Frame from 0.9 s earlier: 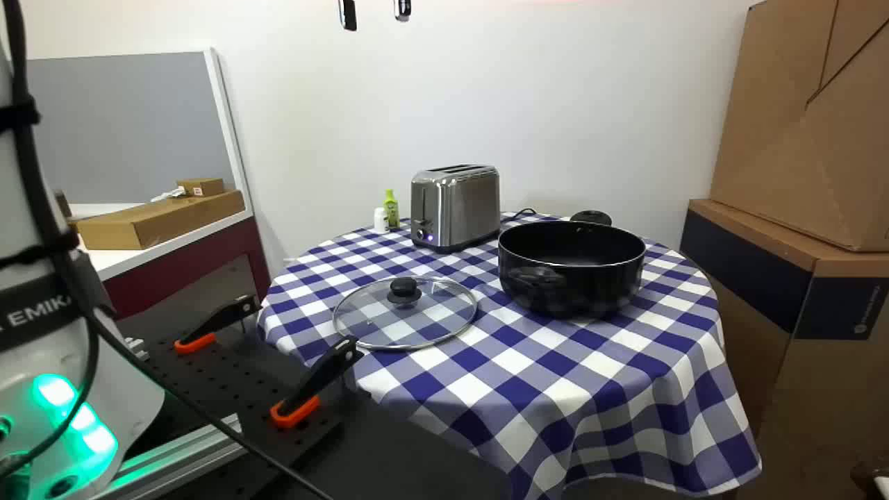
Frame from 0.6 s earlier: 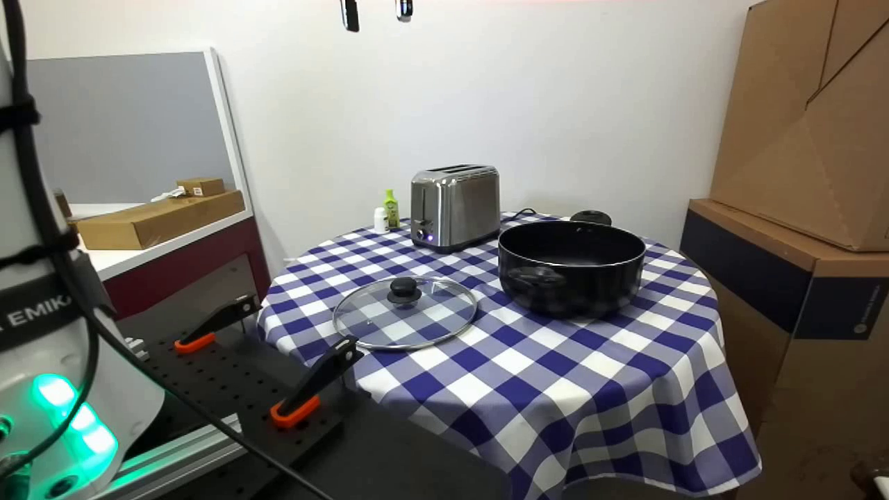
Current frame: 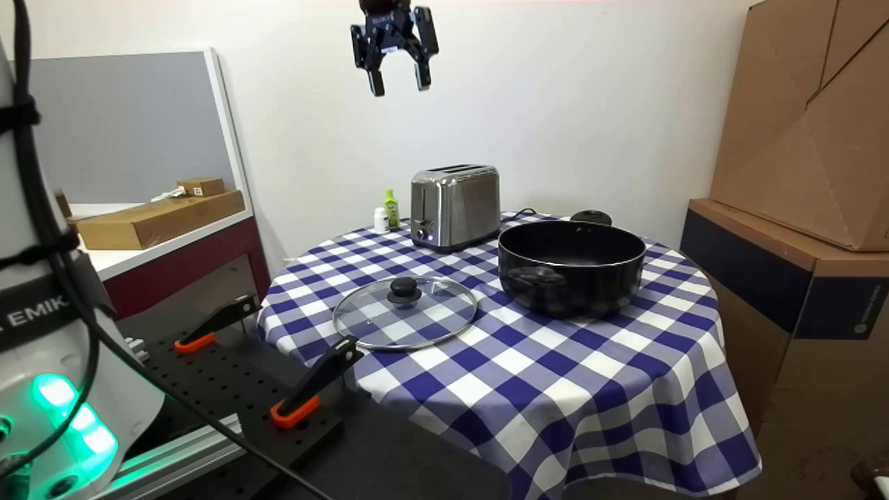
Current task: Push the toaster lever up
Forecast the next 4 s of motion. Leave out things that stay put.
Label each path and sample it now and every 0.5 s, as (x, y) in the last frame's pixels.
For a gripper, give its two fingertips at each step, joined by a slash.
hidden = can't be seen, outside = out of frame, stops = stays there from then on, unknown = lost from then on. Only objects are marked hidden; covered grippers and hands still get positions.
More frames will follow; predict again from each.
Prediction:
gripper: (425, 90)/(384, 96) (431, 190)/(395, 185) (445, 237)/(412, 233) (448, 247)/(419, 245) (455, 247)/(427, 244) (454, 247)/(427, 244) (456, 243)/(428, 242) (454, 238)/(426, 237) (434, 242)/(405, 238)

